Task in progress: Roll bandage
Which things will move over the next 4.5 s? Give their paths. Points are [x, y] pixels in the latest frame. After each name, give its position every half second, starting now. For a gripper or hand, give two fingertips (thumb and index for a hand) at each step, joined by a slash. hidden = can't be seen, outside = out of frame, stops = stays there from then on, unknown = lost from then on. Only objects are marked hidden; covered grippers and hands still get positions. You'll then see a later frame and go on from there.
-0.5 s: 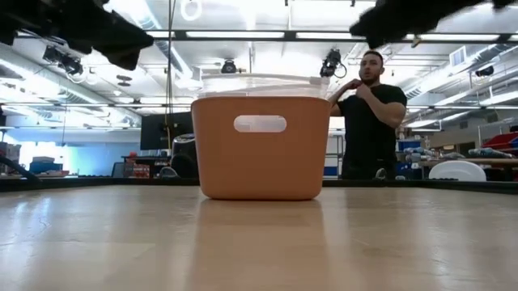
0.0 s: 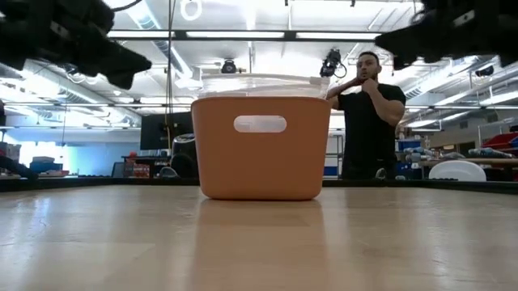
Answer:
hand on the left: [362, 84]/[366, 81] [359, 86]/[363, 83] [357, 87]/[360, 85] [353, 86]/[356, 83] [350, 91]/[354, 87] [351, 89]/[355, 86] [354, 89]/[359, 86] [352, 91]/[356, 89] stops
hand on the right: [367, 80]/[363, 83] [362, 84]/[357, 87] [356, 87]/[352, 91] [355, 87]/[351, 90] [351, 89]/[347, 91] [352, 87]/[347, 89] [355, 86]/[350, 88] [355, 85]/[349, 87] [368, 81]/[363, 84] [376, 80]/[373, 81]
robot's left gripper: [151, 63]/[146, 59] [135, 49]/[131, 45] [137, 76]/[133, 73] [135, 78]/[131, 75] [139, 81]/[136, 79] [140, 67]/[137, 64] stops
robot's right gripper: [372, 41]/[372, 41] [414, 35]/[414, 35] [410, 47]/[410, 47] [405, 70]/[405, 70] [399, 83]/[398, 83] stops

